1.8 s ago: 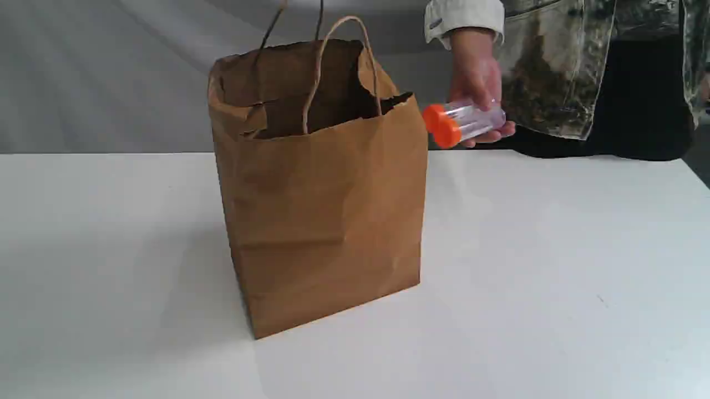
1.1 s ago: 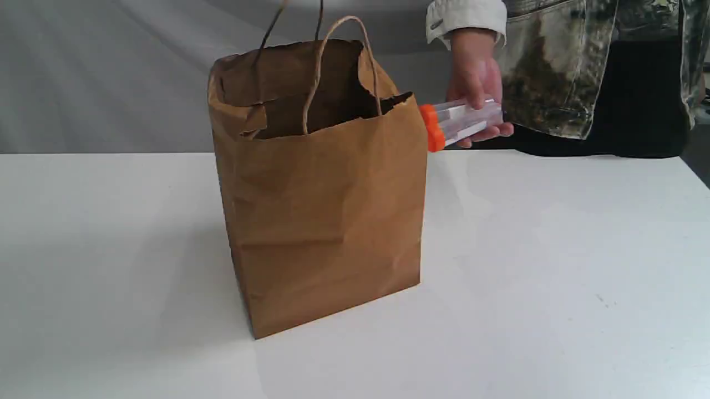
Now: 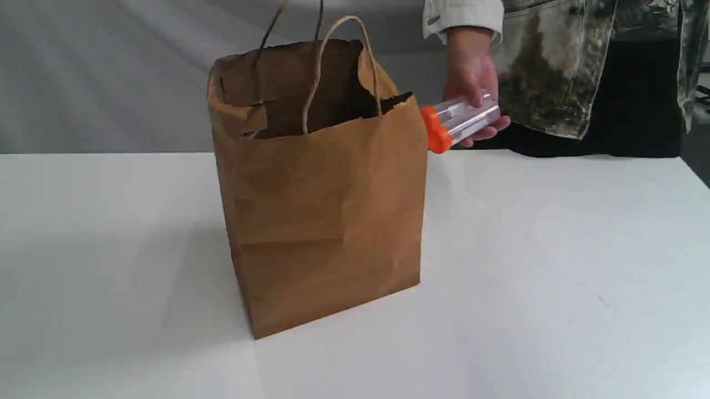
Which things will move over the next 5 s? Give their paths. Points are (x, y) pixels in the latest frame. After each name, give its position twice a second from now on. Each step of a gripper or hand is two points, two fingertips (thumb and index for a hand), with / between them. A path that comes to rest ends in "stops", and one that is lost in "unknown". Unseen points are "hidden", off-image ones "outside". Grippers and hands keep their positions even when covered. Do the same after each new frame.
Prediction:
clear tube with orange cap: (465, 126) (485, 121) (498, 117) (487, 113) (484, 115) (490, 120) (490, 124) (489, 125) (489, 126) stops
clear tube with orange cap: (456, 112) (473, 109) (484, 107) (475, 105) (472, 107) (477, 110) (477, 114) (476, 115) stops
right gripper: outside outside outside outside outside outside outside outside outside (371, 13)/(373, 27) (356, 28)/(359, 40)
person's hand: (477, 105)/(465, 144) (498, 102)/(484, 139) (513, 99)/(497, 135) (501, 97)/(486, 133) (498, 99)/(482, 135) (505, 103)/(489, 138) (505, 107)/(489, 142) (504, 109)/(488, 144) (504, 110)/(488, 145) stops

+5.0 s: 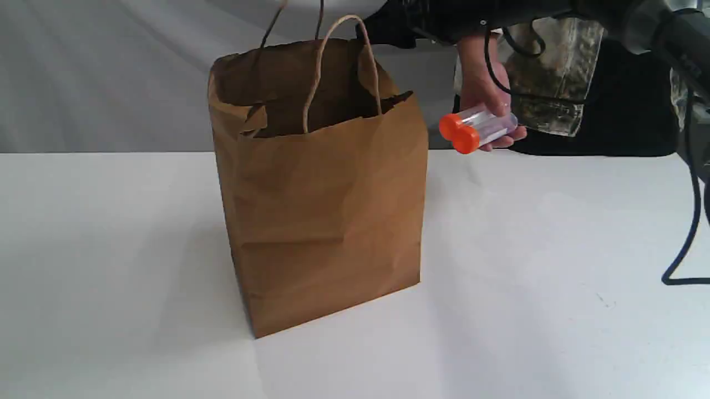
clear tube with orange cap: (486, 131) (485, 133) (487, 135) (489, 137) (489, 138) (493, 139) (499, 137) (496, 132) (494, 127) stops
right gripper: (356, 28)/(359, 40) (343, 61)/(348, 72) (349, 75)/(355, 85) (361, 85)/(367, 93) (359, 87)/(366, 94) (360, 84)/(367, 92) (361, 82)/(367, 90) (361, 81)/(368, 89) (362, 81)/(368, 89) (360, 85)/(367, 92) (358, 91)/(365, 98)
person's hand: (500, 114)/(486, 149) (499, 116)/(485, 150) (501, 118)/(487, 152) (504, 121)/(490, 154) (503, 121)/(490, 155) (507, 120)/(495, 155) (512, 118)/(501, 153) (509, 112)/(498, 148) (506, 107)/(495, 143) (506, 106)/(497, 142) (509, 106)/(503, 144)

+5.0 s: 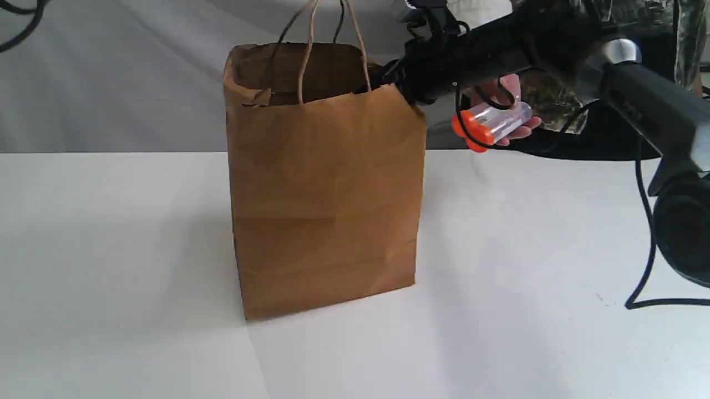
brown paper bag: (324, 178) (315, 183) (307, 186) (307, 186) (307, 186) (304, 182) (299, 176) (295, 171) (296, 168) (299, 170) (320, 173)
clear tube with orange cap: (499, 126) (495, 128) (491, 130) (492, 130) (492, 130) hidden hidden hidden (324, 2) hidden hidden
left gripper: outside outside outside (325, 105)/(314, 127) (325, 90)/(316, 108) (327, 63)/(319, 78) (328, 35)/(322, 44) (330, 6)/(326, 11) outside (327, 3)/(321, 16) (318, 9)/(310, 27)
right gripper: (358, 91)/(365, 98) (348, 96)/(356, 103) (341, 100)/(348, 107) (341, 100)/(348, 107) (341, 100)/(348, 107) (355, 105)/(363, 113) (373, 111)/(380, 119) (391, 117)/(398, 125) (395, 119)/(402, 126) (394, 115)/(401, 123) (382, 85)/(389, 95)
person's hand: (509, 106)/(503, 144) (506, 108)/(498, 144) (504, 110)/(495, 144) (504, 110)/(495, 144) (505, 110)/(496, 144) outside outside outside (344, 24)/(300, 16) outside outside

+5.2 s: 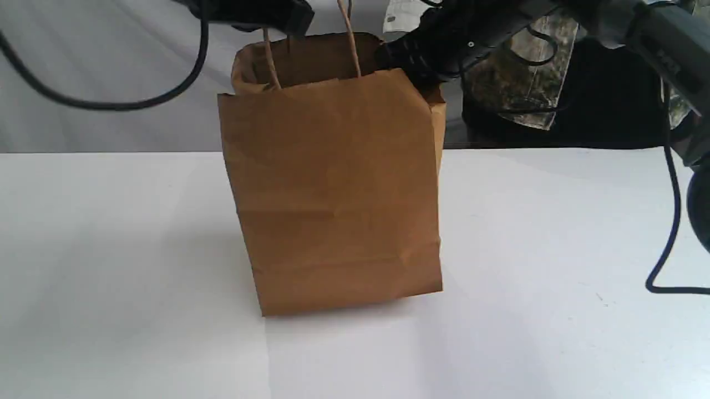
brown paper bag: (334, 174) (327, 180) (319, 185) (312, 191) stops
left gripper: (312, 13)/(303, 35) (297, 47)/(286, 64) outside outside outside outside outside outside outside outside outside
right gripper: (374, 65)/(382, 78) (373, 64)/(382, 78) (378, 36)/(408, 40) (383, 8)/(435, 2) outside outside outside outside outside outside outside
person's hand: outside (501, 120)/(496, 139) (523, 99)/(516, 116) (544, 78)/(537, 94) (535, 64)/(528, 82) (499, 70)/(496, 86) (443, 82)/(440, 95) (474, 89)/(471, 104) (506, 96)/(502, 114) (534, 101)/(529, 119) (544, 96)/(539, 113)

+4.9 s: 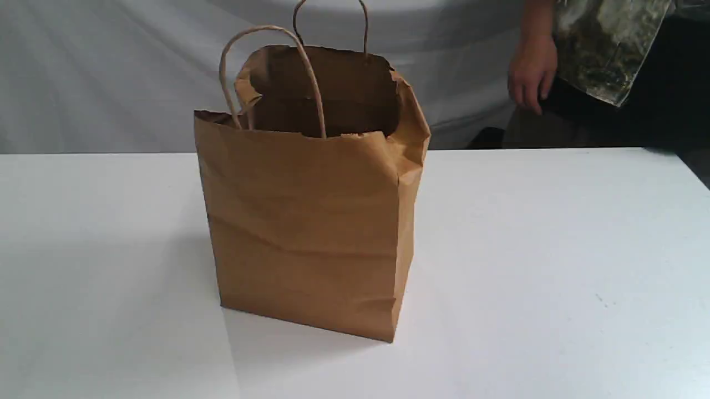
left gripper: outside outside outside (57, 283)/(69, 298) (18, 317)/(103, 349) (12, 317)/(113, 363) (13, 315)/(114, 364) outside outside outside outside
person's hand: (544, 98)/(539, 114) (545, 92)/(540, 109) (552, 94)/(547, 110) (559, 95)/(554, 112) stops

